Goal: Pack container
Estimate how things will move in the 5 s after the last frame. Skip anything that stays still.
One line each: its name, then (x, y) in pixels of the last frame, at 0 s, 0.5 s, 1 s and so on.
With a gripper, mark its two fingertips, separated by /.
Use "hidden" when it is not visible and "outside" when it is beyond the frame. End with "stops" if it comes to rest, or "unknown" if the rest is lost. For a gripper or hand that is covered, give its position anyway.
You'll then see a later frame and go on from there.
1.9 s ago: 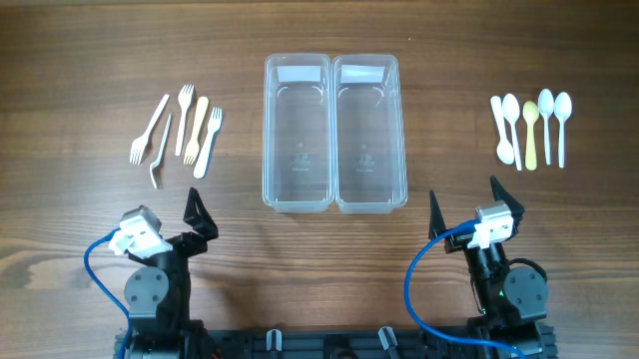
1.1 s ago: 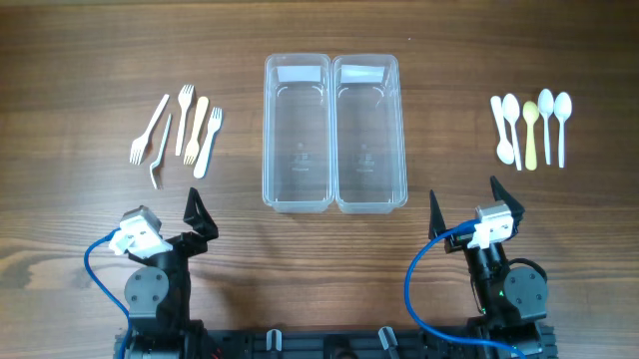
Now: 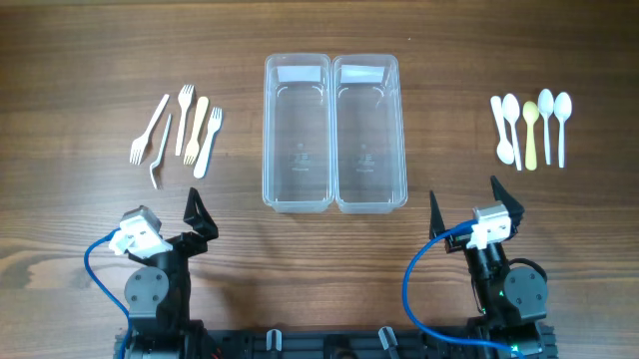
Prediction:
white spoon with wide handle: (502, 133) (502, 133) hidden (502, 133) (502, 133) (502, 133) (502, 133) (503, 123) (504, 113) (408, 102) (366, 131)
robot's right gripper: (433, 192)/(489, 178) (451, 180)/(512, 169) (440, 121)/(496, 108) (494, 121)/(549, 120) (503, 124)/(539, 125) (493, 137)/(516, 137) (487, 133)/(509, 133) (493, 129)/(496, 129) (501, 104)/(504, 104) (401, 98)/(404, 98) (358, 121)/(372, 119)

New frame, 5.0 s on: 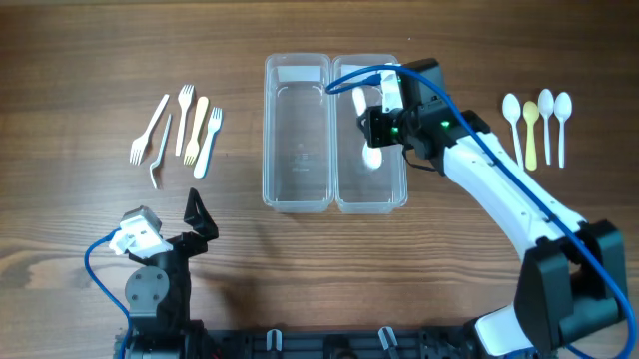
white spoon with wide handle: (366, 131) (384, 152) stops
white plastic spoon: (513, 127) hidden (513, 127) (513, 127) (505, 117) (493, 70) (356, 115) (344, 148) stops
robot's right gripper: (358, 121)/(372, 119) (458, 74)/(494, 71) (526, 115)/(558, 117) (504, 127)/(527, 127) (506, 132)/(507, 132) (484, 75)/(485, 75) (356, 118)/(357, 118) (439, 74)/(480, 68) (541, 110)/(577, 114) (510, 123)/(541, 126) (513, 123)/(540, 126)

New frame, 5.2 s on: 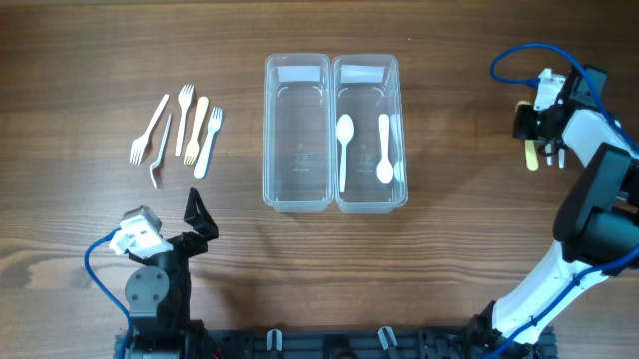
yellow plastic spoon: (528, 133) (512, 132) (507, 132) (507, 136) (505, 138) (500, 140) (496, 140) (497, 140) (500, 136) (482, 110) (375, 111)
robot's right gripper: (518, 123)/(527, 124) (512, 120)/(515, 121) (501, 131)/(518, 136) (502, 150)/(508, 152) (505, 156)/(506, 156) (493, 146)/(502, 151) (498, 132)/(513, 145) (499, 126)/(510, 139) (500, 135)/(501, 136) (505, 73)/(506, 73) (365, 116)/(374, 115)

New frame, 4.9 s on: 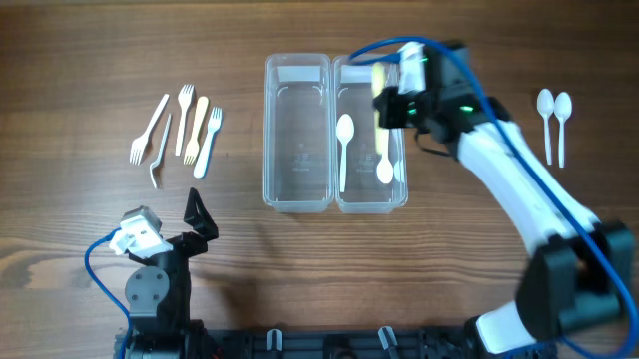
white plastic spoon: (344, 148) (356, 124) stops
yellow plastic spoon: (379, 103) (357, 146) stops
white plastic spoon: (546, 122) (546, 122) hidden hidden (546, 122) (546, 122) (546, 122) (546, 122) (542, 122) (527, 116) (491, 116)
robot's right gripper: (376, 103)/(377, 103) (370, 114)/(396, 105) (396, 129)/(427, 113) (444, 124)/(489, 113) (519, 92)/(579, 98) (532, 123)/(570, 131) (536, 112)/(570, 112) (522, 125)/(551, 125) (524, 124)/(547, 126) (530, 125)/(531, 126) (503, 87)/(504, 87)

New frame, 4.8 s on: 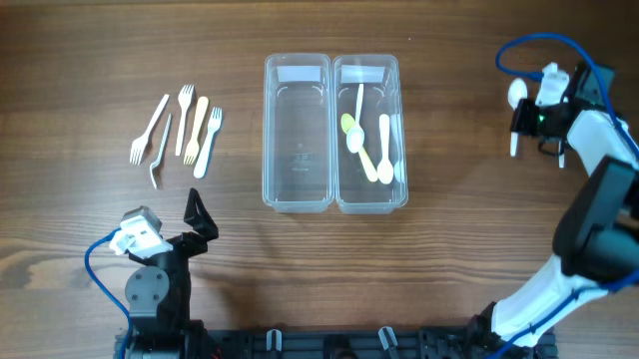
white plastic spoon: (516, 112) (453, 122) (390, 133) (377, 135) stops
white plastic spoon: (562, 124) (562, 124) (562, 124) (562, 124) (562, 124) (562, 124) (560, 124) (556, 124) (515, 89) (415, 79) (367, 102)
robot's right gripper: (515, 113)/(516, 113) (423, 100)/(423, 100) (366, 114)/(391, 108) (518, 102)/(551, 111) (594, 93)/outside (548, 119)/(590, 126) (550, 126)/(565, 128) (555, 128)/(556, 128) (549, 79)/(550, 79) (384, 87)/(384, 87) (372, 106)/(373, 106)

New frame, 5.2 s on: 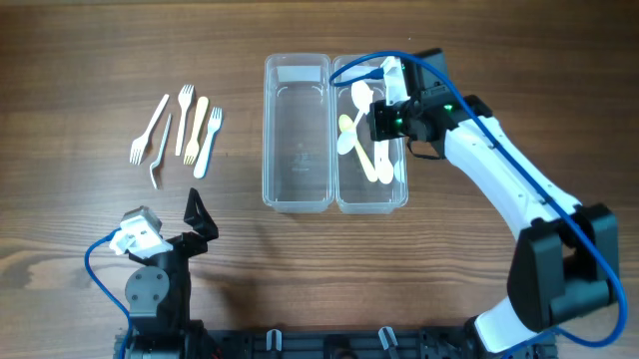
white plastic spoon: (367, 112) (365, 150) stops
bluish-white plastic fork: (208, 143) (208, 143) (208, 143) (208, 143) (208, 143) (208, 143) (208, 143) (208, 143) (210, 143) (213, 133) (213, 111)
robot's left gripper: (146, 206)/(193, 190) (146, 207)/(193, 190) (146, 206)/(193, 190) (145, 203)/(192, 187) (135, 146)/(192, 132) (194, 115)/(217, 109) (202, 125)/(220, 124) (207, 134)/(225, 135) (210, 137)/(226, 138) (220, 142)/(222, 142) (211, 91)/(212, 91)
robot's right gripper: (368, 118)/(370, 118) (408, 74)/(461, 67) (519, 81)/(581, 85) (529, 87)/(589, 94) stops

